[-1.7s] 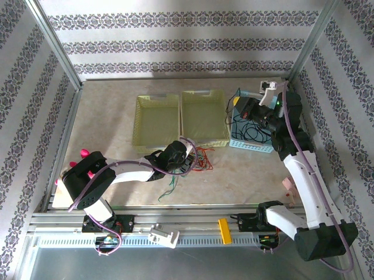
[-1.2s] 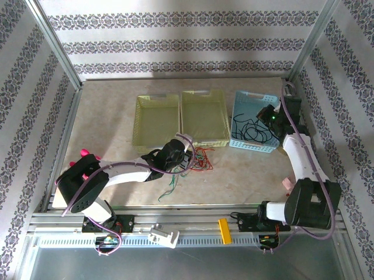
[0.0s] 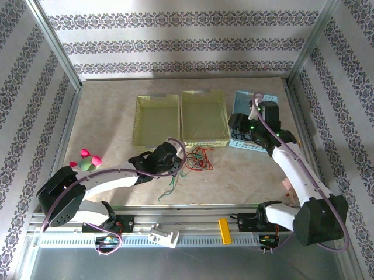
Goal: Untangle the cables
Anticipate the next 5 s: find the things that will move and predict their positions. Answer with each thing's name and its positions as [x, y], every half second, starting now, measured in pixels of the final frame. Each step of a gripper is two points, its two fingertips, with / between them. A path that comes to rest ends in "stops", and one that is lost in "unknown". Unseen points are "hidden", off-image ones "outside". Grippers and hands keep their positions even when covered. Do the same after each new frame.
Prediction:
green cable: [172, 184] [170, 184] [169, 186] [169, 185] [169, 174] [172, 133] [173, 124] [173, 125] [173, 125] [178, 123] [184, 120]
robot's left gripper: [178, 159]/[180, 160] [178, 173]/[178, 173] [174, 168]/[179, 172] [169, 180]/[174, 184] [176, 171]/[176, 171] [171, 131]/[171, 131] [174, 123]/[174, 123] [175, 128]/[175, 128] [172, 125]/[172, 125] [171, 122]/[171, 122] [163, 120]/[163, 120]
robot's right gripper: [230, 119]/[239, 122] [218, 128]/[227, 129] [218, 129]/[227, 130] [218, 130]/[227, 131] [206, 136]/[214, 135] [182, 131]/[187, 129] [179, 122]/[185, 122] [179, 114]/[183, 115] [180, 121]/[185, 122] [179, 123]/[180, 123] [200, 118]/[200, 118]

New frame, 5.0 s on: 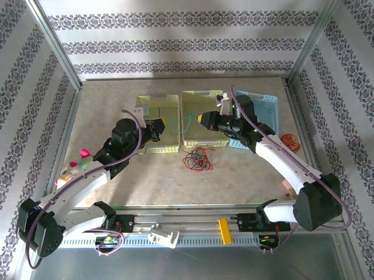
green cable: [184, 120] [199, 106] [204, 112] [207, 117] [209, 121] stops
robot's left gripper: [163, 120]/[163, 120] [151, 124]/[163, 122] [154, 134]/[168, 133] [163, 137]/[178, 140] [181, 151]/[191, 158] [186, 159]/[194, 166] [189, 161]/[196, 168] [189, 163]/[195, 170] [190, 168]/[191, 169] stops
robot's right gripper: [200, 118]/[200, 118] [216, 109]/[216, 109] [215, 116]/[217, 118] [215, 121]/[223, 125] [203, 159]/[210, 159] [202, 168]/[208, 167] [203, 171]/[209, 171] stops

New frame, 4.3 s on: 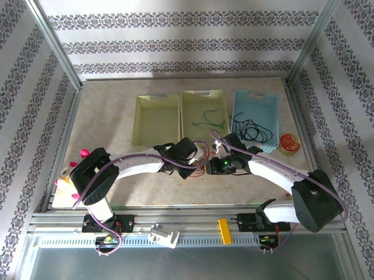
green cable: [198, 159] [198, 159] [198, 159] [198, 159] [199, 159] [206, 161] [210, 163] [209, 165] [209, 166] [208, 165] [206, 165]
tangle of red cables: [199, 162] [199, 162] [198, 162] [198, 163] [199, 164] [202, 167] [203, 169] [202, 170] [202, 171] [203, 170] [205, 169]
robot's left gripper: [191, 169]/[191, 169] [190, 170]/[190, 170] [189, 170]/[189, 170] [186, 174]/[186, 174] [186, 174]/[186, 174] [186, 174]/[186, 174] [184, 170]/[188, 174] [194, 160]/[199, 167] [203, 160]/[205, 162] [205, 160]/[205, 160] [200, 162]/[200, 162]
robot's right gripper: [207, 171]/[213, 170] [204, 169]/[210, 169] [205, 171]/[211, 171] [202, 171]/[207, 171] [207, 167]/[207, 167] [228, 158]/[229, 158] [221, 163]/[227, 164] [221, 166]/[225, 166] [223, 161]/[224, 161] [227, 149]/[228, 149] [248, 141]/[249, 141]

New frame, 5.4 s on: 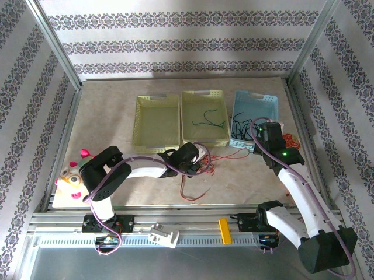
green cable: [205, 164] [204, 163] [204, 161] [206, 158] [212, 154] [216, 153] [219, 154] [208, 155] [209, 155] [214, 165] [220, 175]
robot's left gripper: [195, 164]/[195, 164] [190, 162]/[196, 169] [204, 151]/[210, 159] [215, 146]/[217, 149] [218, 144]/[218, 144] [216, 146]/[216, 146] [209, 149]/[209, 149] [188, 149]/[188, 149] [185, 156]/[186, 157] [198, 163]/[198, 163] [200, 171]/[200, 171]
robot's right gripper: [267, 143]/[268, 143] [247, 140]/[248, 140] [232, 141]/[233, 141] [228, 142]/[229, 142] [231, 142]/[231, 142] [236, 143]/[236, 144] [241, 146]/[242, 146] [267, 137]/[267, 137] [257, 135]/[258, 136] [226, 142]/[232, 144] [227, 142]/[234, 144]

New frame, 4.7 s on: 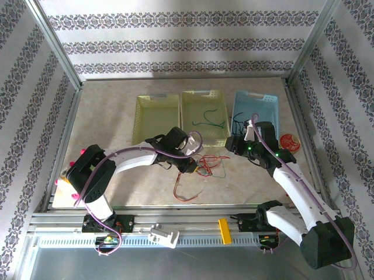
green cable: [217, 170] [221, 177] [213, 145] [209, 124] [208, 124] [207, 125] stops
tangle of red cables: [200, 169] [200, 168] [200, 168] [200, 168] [199, 168] [197, 169] [196, 170] [192, 171] [191, 165] [195, 163] [198, 159]
robot's left gripper: [196, 168]/[196, 168] [202, 172]/[202, 172] [199, 166]/[200, 166] [202, 120]/[202, 120] [181, 114]/[195, 120] [169, 145]/[182, 150] [171, 149]/[183, 154] [168, 145]/[181, 152] [167, 140]/[180, 147] [179, 147]/[191, 158] [193, 155]/[194, 156]
robot's right gripper: [226, 142]/[232, 144] [230, 140]/[236, 142] [236, 139]/[242, 141] [236, 138]/[243, 141] [215, 153]/[222, 154] [198, 160]/[204, 160] [196, 164]/[201, 163] [193, 164]/[196, 163] [195, 156]/[195, 156] [202, 151]/[202, 151] [206, 144]/[206, 144]

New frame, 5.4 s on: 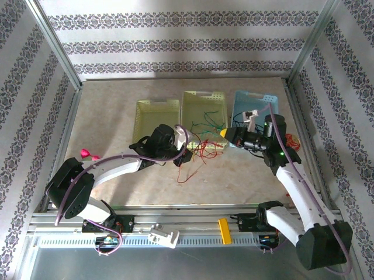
tangle of red cables: [199, 156] [195, 161] [192, 166] [194, 166] [229, 166] [229, 166] [229, 165] [227, 164] [218, 163] [222, 165] [224, 166]
robot's left gripper: [193, 154]/[193, 155] [182, 168]/[182, 169] [183, 166]/[184, 166] [184, 167]/[184, 167] [183, 168]/[183, 168] [192, 164]/[198, 172] [204, 156]/[211, 165] [211, 157]/[211, 157] [210, 145]/[210, 145] [204, 151]/[204, 151] [188, 157]/[198, 168]
robot's right gripper: [221, 133]/[221, 133] [239, 132]/[239, 132] [205, 154]/[211, 155] [225, 143]/[225, 143] [244, 135]/[245, 135] [234, 139]/[234, 139] [233, 137]/[233, 137] [231, 138]/[231, 138] [233, 145]/[233, 145] [244, 142]/[245, 142] [243, 139]/[243, 139]

